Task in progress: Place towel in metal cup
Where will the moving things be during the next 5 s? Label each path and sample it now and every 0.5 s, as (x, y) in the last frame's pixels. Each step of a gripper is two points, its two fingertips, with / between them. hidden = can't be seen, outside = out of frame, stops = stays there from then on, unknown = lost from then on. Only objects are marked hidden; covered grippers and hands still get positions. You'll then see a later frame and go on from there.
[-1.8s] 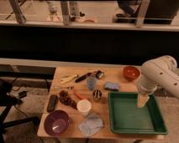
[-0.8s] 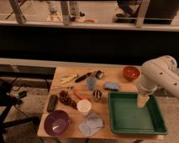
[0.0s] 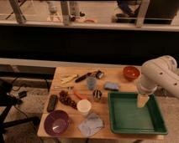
robot's right gripper: (140, 105)/(135, 85) (140, 105)/(135, 85) (138, 106)/(133, 85) (135, 108)/(128, 87) (131, 115)/(122, 93) (130, 116)/(121, 93) (122, 130)/(111, 105) (107, 140)/(95, 115) (103, 140)/(92, 116) (102, 140)/(92, 117) (101, 138)/(90, 116)

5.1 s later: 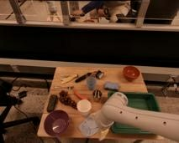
light blue towel: (91, 125) (91, 125) (91, 125) (91, 125) (91, 125) (90, 126) (90, 129) (90, 129) (92, 125) (94, 118) (93, 109)
robot's right gripper: (100, 138)/(90, 116) (100, 136)/(90, 116) (100, 135)/(91, 115) (101, 134)/(92, 115) (101, 134)/(92, 115) (101, 135)/(92, 116) (98, 129)/(94, 121) (98, 127)/(95, 122) (100, 123)/(98, 118) (103, 115)/(100, 110) (102, 104)/(100, 99)

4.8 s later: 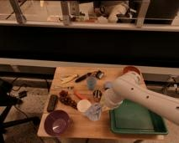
light blue towel: (93, 112) (92, 105) (91, 98) (90, 93) (90, 93) (91, 94) (91, 94) (92, 94) (92, 94) stops
robot's right gripper: (103, 109)/(101, 104) (98, 100)/(97, 95) (96, 93)/(95, 88) (97, 90)/(95, 86) (97, 90)/(95, 86) (98, 93)/(97, 88) (98, 92)/(96, 88) (99, 92)/(97, 88) (100, 92)/(98, 88) (100, 93)/(98, 87) (102, 97)/(97, 82)

